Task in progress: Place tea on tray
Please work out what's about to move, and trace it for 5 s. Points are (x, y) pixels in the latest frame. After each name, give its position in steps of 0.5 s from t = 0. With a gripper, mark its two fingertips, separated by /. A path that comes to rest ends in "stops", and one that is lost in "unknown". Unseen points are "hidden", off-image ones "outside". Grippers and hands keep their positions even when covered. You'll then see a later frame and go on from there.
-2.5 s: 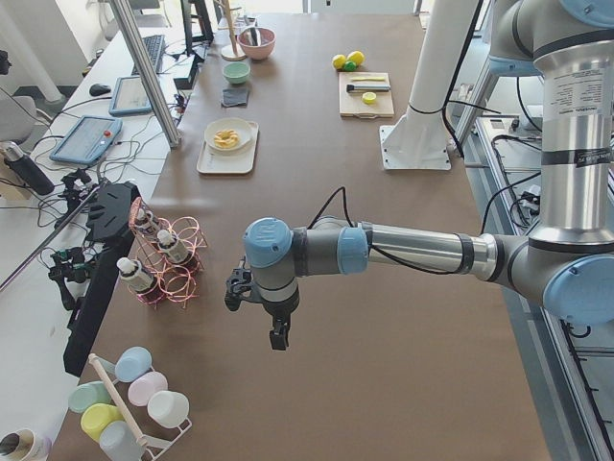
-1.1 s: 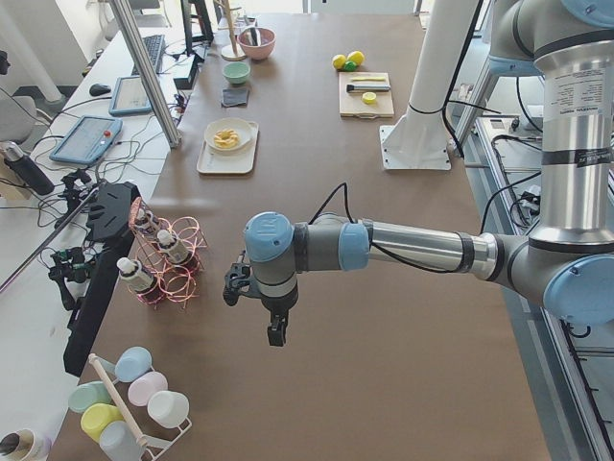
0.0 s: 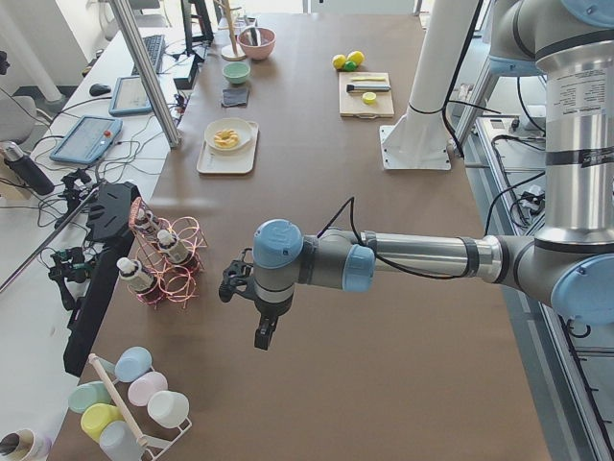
robot's left gripper: (265, 343)/(277, 309) (230, 309)/(248, 278) (220, 281)/(236, 251) (216, 253)/(228, 225) (195, 241)/(207, 217) (175, 243)/(183, 228) (160, 241)/(168, 226) (158, 236)/(166, 221) (157, 236)/(165, 220) (154, 240)/(162, 223) (155, 245)/(164, 228)
robot's right gripper: (318, 5)/outside (314, 3)/outside (304, 7)/outside (299, 19)/(294, 12) (297, 32)/(291, 27) stops

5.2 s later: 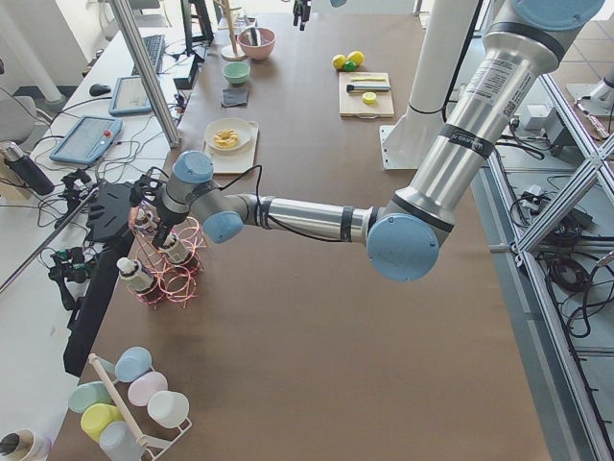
tea bottle with white cap: (178, 252) (178, 252) (178, 252) (177, 241) (174, 223) (172, 205) (208, 179) (245, 152) (268, 137) (282, 134) (295, 133)
robot's left gripper: (156, 244)/(165, 227) (159, 244)/(167, 228) (160, 244)/(166, 232) (158, 234)/(163, 225) (150, 216)/(155, 207) (152, 186)/(157, 176) (194, 151)/(200, 143) (232, 132)/(238, 125) (258, 119)/(264, 113) (279, 109)/(285, 105) (295, 110)/(300, 107)
robot's right gripper: (298, 32)/(292, 27) (298, 33)/(292, 28) (298, 32)/(292, 27) (299, 32)/(292, 27) (299, 32)/(292, 27) (299, 32)/(292, 27) (302, 30)/(293, 27) (298, 35)/(288, 31) (296, 48)/(284, 43) (296, 59)/(283, 53) (296, 62)/(282, 55)

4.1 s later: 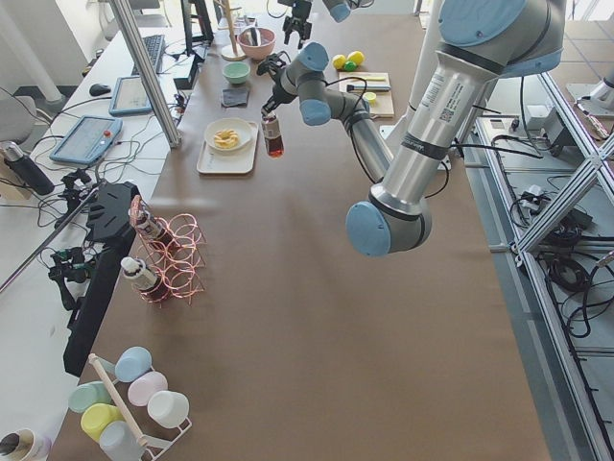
tea bottle with white cap: (272, 134) (285, 134) (297, 133) (302, 132) stops
robot's left gripper: (263, 115)/(269, 110) (283, 109)/(288, 105) (296, 111)/(302, 107) (299, 112)/(304, 108) (297, 113)/(306, 107) (289, 109)/(303, 97) (260, 142)/(272, 122) (241, 233)/(257, 210) (242, 328)/(257, 297) (250, 346)/(264, 313) (253, 348)/(266, 315)
robot's right gripper: (296, 51)/(283, 46) (296, 60)/(283, 54) (296, 62)/(282, 55) (296, 62)/(283, 55) (296, 62)/(283, 55) (295, 63)/(281, 57) (297, 76)/(283, 69) (305, 91)/(290, 83) (316, 104)/(301, 96) (311, 112)/(296, 102) (306, 113)/(293, 103)

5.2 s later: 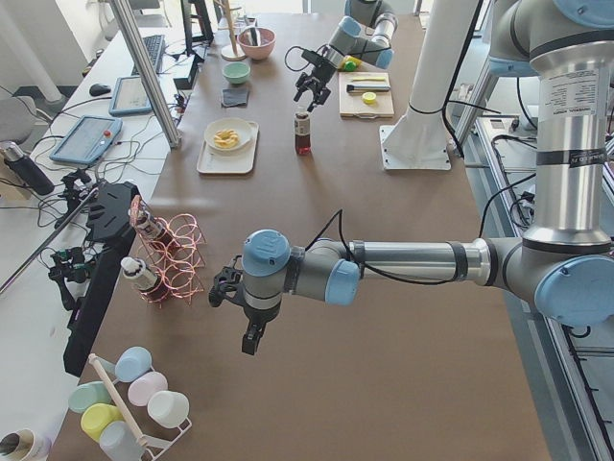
tea bottle with white cap: (302, 132) (302, 132) (302, 132) (297, 131) (282, 128) (267, 126) (252, 128) (240, 134) (227, 141) (222, 145) (223, 146)
robot's left gripper: (253, 348)/(266, 315) (253, 349)/(267, 316) (253, 349)/(267, 316) (252, 347)/(266, 314) (253, 348)/(267, 315) (277, 363)/(285, 327) (294, 366)/(298, 329) stops
robot's right gripper: (305, 113)/(292, 103) (303, 114)/(292, 105) (301, 116)/(292, 108) (298, 113)/(294, 109) (289, 104)/(284, 100) (267, 100)/(264, 96) (235, 109)/(233, 104) (211, 118)/(209, 113) (208, 123)/(206, 118) (211, 127)/(210, 122) (212, 128)/(210, 120)

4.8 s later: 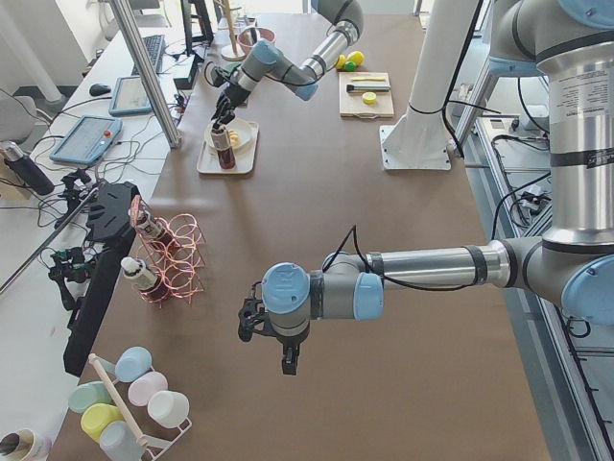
robot's left gripper: (292, 365)/(297, 328) (294, 366)/(298, 329) (298, 374)/(300, 335) (298, 368)/(301, 330) (287, 347)/(293, 311) (283, 335)/(290, 301) (281, 330)/(287, 296) (282, 331)/(288, 296) (283, 331)/(288, 297) (285, 334)/(290, 300) (286, 336)/(291, 301)
robot's right gripper: (211, 127)/(210, 121) (212, 124)/(208, 111) (219, 90)/(216, 79) (245, 54)/(243, 46) (286, 35)/(283, 27) (310, 17)/(306, 7) (320, 12)/(317, 1) (320, 14)/(318, 4) (321, 11)/(319, 2) stops

